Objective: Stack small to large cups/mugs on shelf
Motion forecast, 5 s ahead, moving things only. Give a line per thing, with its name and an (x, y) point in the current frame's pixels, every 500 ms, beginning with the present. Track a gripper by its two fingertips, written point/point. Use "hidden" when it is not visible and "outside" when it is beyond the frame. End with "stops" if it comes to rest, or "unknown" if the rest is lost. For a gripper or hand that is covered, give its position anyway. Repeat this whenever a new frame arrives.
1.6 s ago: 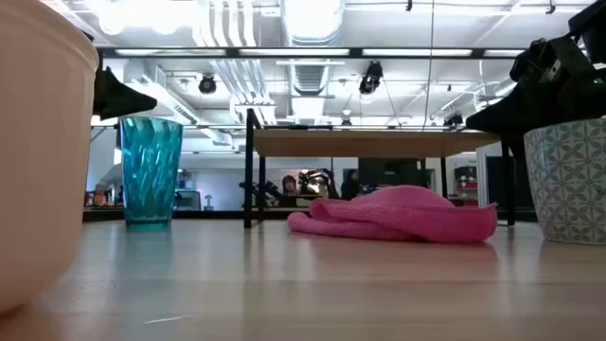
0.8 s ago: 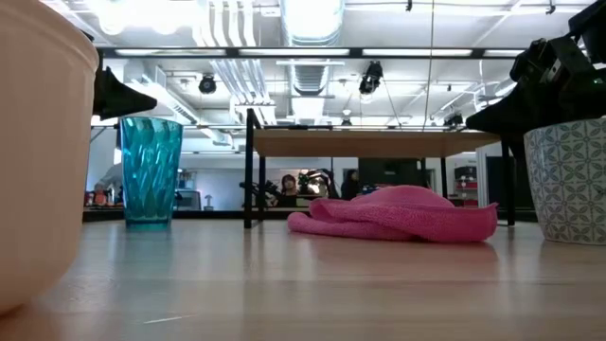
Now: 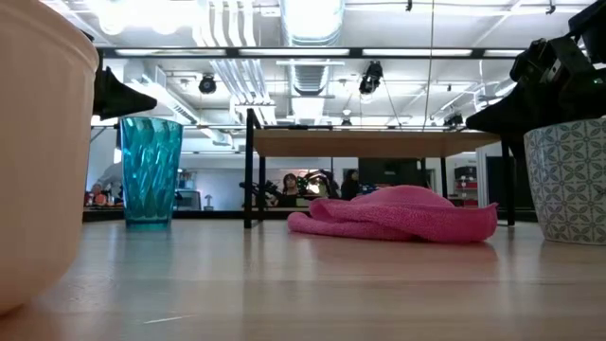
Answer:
robot's left gripper: (152, 108)/(154, 107) (152, 108)/(154, 107) (151, 58)/(152, 56) outside outside outside outside (160, 15)/(161, 10) (127, 51)/(130, 44) (140, 75)/(148, 70) (161, 100)/(169, 96)
robot's right gripper: (467, 124)/(467, 124) (467, 124)/(467, 124) (462, 104)/(462, 104) (461, 62)/(461, 62) (461, 57)/(461, 57) (461, 57)/(461, 57) (461, 57)/(461, 57) (461, 58)/(461, 58) (461, 59)/(461, 59) (460, 62)/(460, 62) (460, 65)/(460, 65)

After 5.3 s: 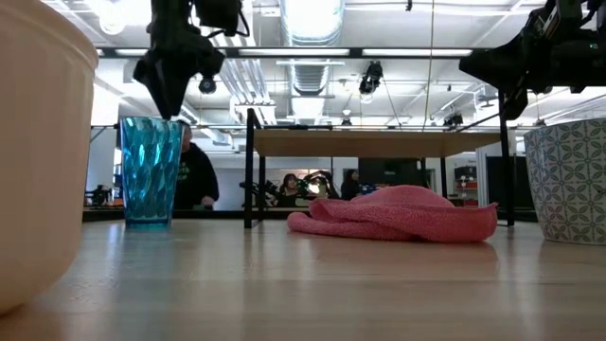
blue translucent tumbler: (151, 170) (151, 170) (151, 170) (158, 171) (168, 166) (185, 138) (207, 105) (238, 80) (259, 68) (269, 67) (274, 73)
robot's left gripper: (166, 116)/(173, 112) (169, 125)/(176, 122) (170, 129)/(176, 127) (173, 129)/(174, 128) (174, 126)/(174, 126) (199, 90)/(199, 90) (203, 63)/(203, 63) (228, 45)/(228, 45) (247, 30)/(247, 30) (252, 22)/(252, 22) (256, 29)/(256, 29)
robot's right gripper: (460, 66)/(460, 66) (460, 66)/(460, 66) (460, 66)/(460, 66) (460, 66)/(460, 66) (460, 66)/(460, 66) (460, 66)/(460, 66) (460, 66)/(460, 66) (460, 66)/(460, 66) (460, 66)/(460, 66) (456, 34)/(456, 34) (438, 14)/(438, 14)

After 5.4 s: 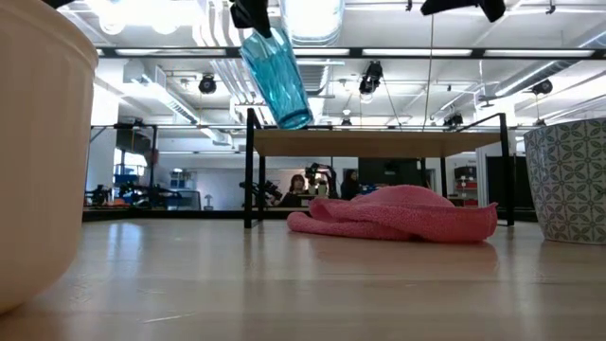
blue translucent tumbler: (278, 77) (283, 76) (287, 77) (291, 80) (295, 84) (296, 88) stops
robot's left gripper: (265, 35)/(265, 35) (270, 33)/(270, 33) (271, 35)/(271, 35) (278, 49)/(278, 49) (282, 43)/(282, 43) (286, 45)/(286, 45) (292, 50)/(292, 50) (296, 49)/(297, 48) (295, 51)/(296, 50) (292, 50)/(293, 49) (287, 40)/(287, 39)
robot's right gripper: (421, 15)/(421, 15) (387, 47)/(387, 47) (345, 72)/(345, 72) (335, 79)/(335, 79) (329, 94)/(329, 94) (323, 99)/(323, 99) (323, 99)/(323, 99) (323, 99)/(323, 99) (318, 93)/(318, 93) (315, 84)/(315, 84) (322, 57)/(322, 57)

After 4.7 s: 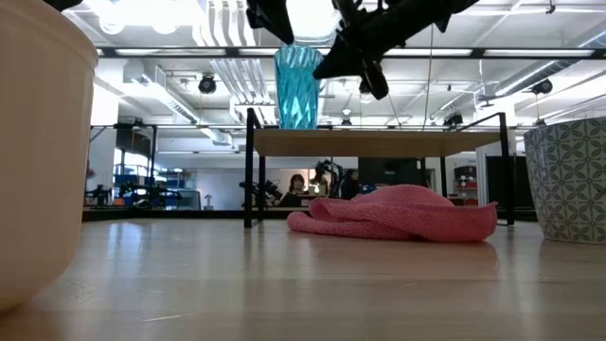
robot's left gripper: (287, 43)/(288, 41) (283, 32)/(284, 30) outside outside outside outside outside stops
robot's right gripper: (317, 74)/(317, 74) (334, 41)/(334, 41) (385, 8)/(385, 8) outside/(394, 0) (396, 27)/(397, 35) (480, 64)/(483, 72) (521, 69)/(522, 78) (534, 99)/(537, 107) (556, 113)/(557, 120) (561, 129)/(562, 136) (557, 141)/(557, 148)

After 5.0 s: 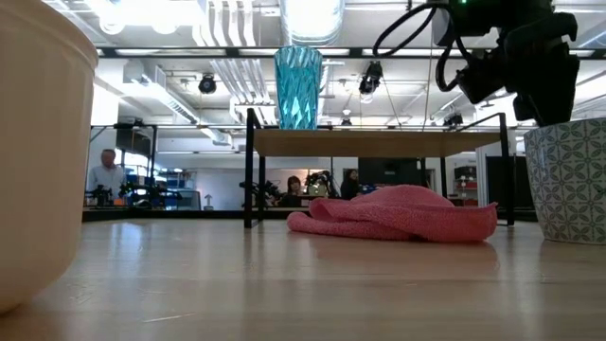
patterned ceramic mug: (583, 181) (583, 181) (517, 124) (451, 68) (413, 37) (397, 57) (380, 85) (379, 97) (377, 100) (368, 102) (365, 102)
robot's right gripper: (557, 141)/(557, 148) (553, 149)/(553, 154) (546, 161)/(546, 162) (468, 96)/(468, 97) (423, 36)/(423, 37) (395, 49)/(395, 50) (390, 82)/(390, 83) (390, 92)/(391, 92) (385, 94)/(386, 95) (375, 94)/(376, 95) (372, 94)/(373, 95)

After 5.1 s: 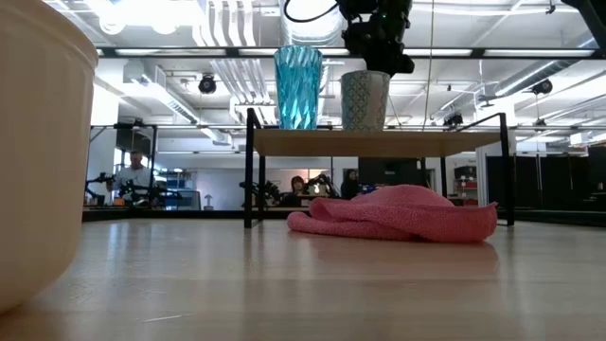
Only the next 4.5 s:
robot's right gripper: (372, 94)/(373, 95) (369, 93)/(372, 95) (368, 93)/(371, 94) (372, 64)/(375, 67) (367, 19)/(369, 24) outside outside outside outside outside

